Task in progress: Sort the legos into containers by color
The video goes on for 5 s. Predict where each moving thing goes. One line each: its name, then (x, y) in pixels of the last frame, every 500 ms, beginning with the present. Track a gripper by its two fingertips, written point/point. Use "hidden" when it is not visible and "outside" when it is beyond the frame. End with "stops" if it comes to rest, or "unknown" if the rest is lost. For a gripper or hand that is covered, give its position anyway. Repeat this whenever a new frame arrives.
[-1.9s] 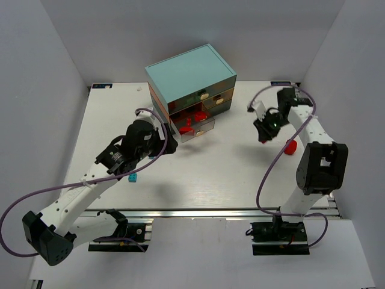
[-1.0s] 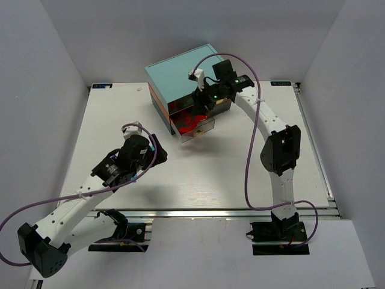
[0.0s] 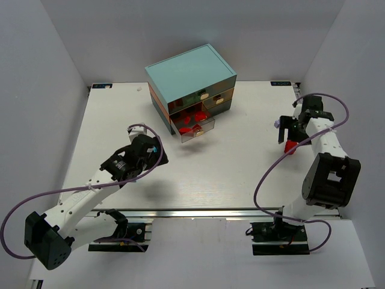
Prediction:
large red lego: (291, 146) (290, 146) (282, 144) (250, 126) (228, 126) (219, 124) (216, 125) (215, 127) (215, 129) stops
large red lego: (290, 149) (289, 149) (281, 147) (247, 127) (225, 127) (216, 125) (212, 125) (212, 128) (211, 130) stops
robot's left gripper: (146, 161)/(165, 156) (146, 161)/(165, 156) (148, 161)/(166, 155) (183, 149)/(198, 146) (201, 129)/(213, 127) (206, 129)/(216, 127) (206, 130)/(216, 128) (204, 127)/(214, 126) (205, 127)/(213, 126) (207, 129)/(214, 128) (209, 129)/(214, 128)
robot's right gripper: (280, 143)/(298, 144) (281, 147)/(297, 148) (279, 145)/(288, 146) (249, 121)/(253, 119) (227, 130)/(230, 121) (219, 126)/(223, 117) (214, 130)/(218, 121) (214, 133)/(218, 124) stops

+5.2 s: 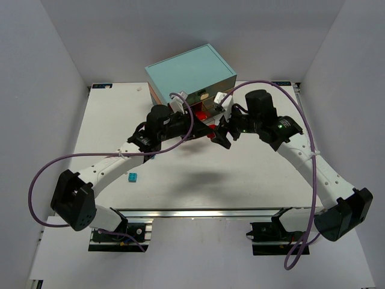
large red lego: (213, 131) (201, 142) (194, 153) (193, 156) (192, 155) (192, 154) (191, 154) (191, 154) (193, 150) (197, 145) (204, 128)
large red lego: (209, 132) (198, 145) (190, 155) (190, 158) (189, 157) (188, 157) (188, 156) (188, 156) (187, 156) (186, 156) (182, 155)
robot's left gripper: (208, 131)/(213, 130) (192, 136)/(197, 138) (188, 151)/(191, 156) (189, 150)/(192, 156) (187, 151)/(190, 157) (187, 151)/(190, 157) (186, 150)/(190, 156) (187, 149)/(190, 155) (186, 150)/(190, 156) (185, 148)/(188, 154) (179, 150)/(183, 156)
robot's right gripper: (211, 139)/(219, 121) (220, 155)/(222, 136) (207, 156)/(201, 138) (201, 165)/(192, 148) (195, 162)/(188, 148) (195, 160)/(189, 147) (195, 157)/(191, 140) (193, 159)/(188, 145) (192, 156)/(189, 150) (195, 150)/(192, 144) (203, 132)/(203, 126)

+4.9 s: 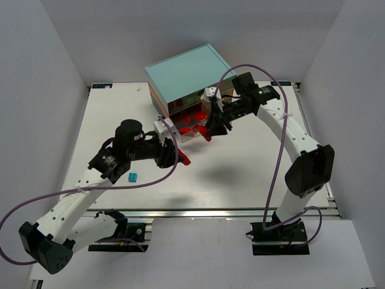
large red lego: (205, 133) (198, 113) (197, 122) (197, 122) (197, 122) (196, 121) (189, 114) hidden hidden hidden hidden
large red lego: (183, 157) (179, 142) (179, 123) (186, 122) (186, 122) (186, 121) (180, 117) hidden hidden hidden hidden
clear drawer with gold handle: (192, 123) (192, 123) (192, 123) (192, 123) (192, 123) (192, 123) (184, 112) (180, 106) stops
robot's left gripper: (181, 151)/(184, 157) (173, 134)/(179, 139) (175, 120)/(181, 124) (183, 110)/(190, 112) (182, 100)/(196, 104) (144, 120)/(156, 118) (138, 153)/(152, 145) (139, 163)/(152, 152) (138, 175)/(149, 163) (139, 179)/(150, 167) (139, 184)/(149, 170)
robot's right gripper: (205, 135)/(204, 130) (196, 111)/(198, 105) (193, 116)/(198, 106) (223, 100)/(226, 97) (220, 128)/(221, 127) (204, 138)/(204, 138) (200, 118)/(200, 118) (196, 115)/(196, 115) (218, 112)/(219, 111) (219, 110)/(227, 111) (215, 101)/(221, 103)

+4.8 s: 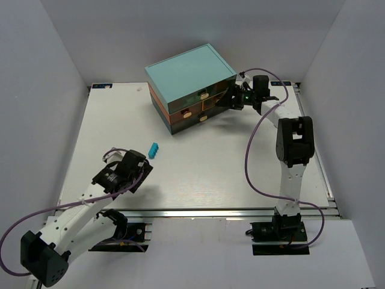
square teal lego: hidden hidden hidden hidden (132, 177) (133, 174) (134, 170) (136, 172) (139, 166) (177, 119) hidden
clear drawer with gold handle: (212, 93) (213, 94) (220, 104) (224, 107) stops
robot's left gripper: (139, 181)/(150, 168) (139, 184)/(149, 170) (136, 191)/(147, 176) (132, 189)/(143, 173) (132, 180)/(140, 170) (143, 166)/(143, 166) (137, 165)/(150, 154) (127, 178)/(143, 169) (134, 168)/(140, 164) (175, 122)/(180, 121) (221, 96)/(227, 97)
robot's right gripper: (215, 104)/(223, 106) (215, 101)/(218, 103) (224, 113)/(228, 115) (230, 120)/(238, 123) (245, 123)/(254, 125) (254, 123)/(264, 122) (258, 116)/(270, 115) (258, 117)/(269, 117) (258, 119)/(269, 119) (258, 122)/(258, 122) (258, 122)/(258, 122)

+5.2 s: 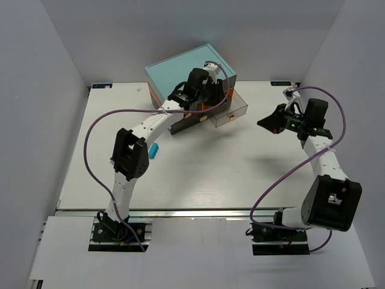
long teal lego: (153, 151) (153, 151) (153, 151) hidden hidden hidden hidden (175, 142) (196, 124) (215, 107) (219, 103)
robot's left gripper: (220, 98)/(226, 100) (219, 97)/(229, 99) (171, 106)/(181, 106) (126, 154)/(138, 146) (106, 168)/(117, 158) (104, 170)/(116, 160) (108, 173)/(120, 163) (120, 171)/(133, 160) (133, 166)/(149, 157) (131, 168)/(147, 157) (134, 172)/(144, 164)
robot's right gripper: (258, 122)/(258, 122) (250, 128)/(256, 123) (217, 151)/(218, 141) (178, 155)/(168, 142) (161, 158)/(150, 150) (157, 155)/(147, 148) (156, 152)/(152, 150) (178, 143)/(177, 139) (226, 114)/(227, 109) (223, 102)/(227, 91) (238, 101)/(238, 101)

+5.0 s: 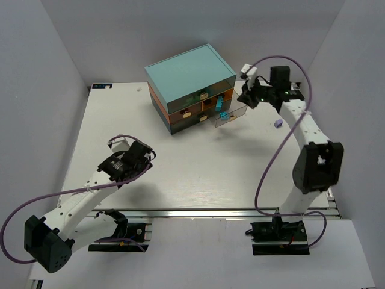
square teal lego: (224, 115) (224, 115) (219, 109) (213, 102) hidden hidden hidden hidden hidden hidden hidden
clear drawer with gold handle: (226, 109) (226, 109) (219, 101) (212, 93) stops
robot's left gripper: (133, 172)/(145, 164) (138, 169)/(146, 164) (134, 172)/(146, 163) (134, 173)/(146, 164) (132, 176)/(145, 166) (132, 178)/(144, 167) stops
robot's right gripper: (237, 99)/(237, 99) (240, 128)/(240, 128) (234, 106)/(234, 106) (225, 100)/(225, 100) (221, 123)/(231, 114) (206, 122)/(216, 125) (199, 114)/(206, 121) (200, 116)/(203, 119) (201, 119)/(201, 119) (204, 122)/(208, 126) (199, 114)/(203, 119)

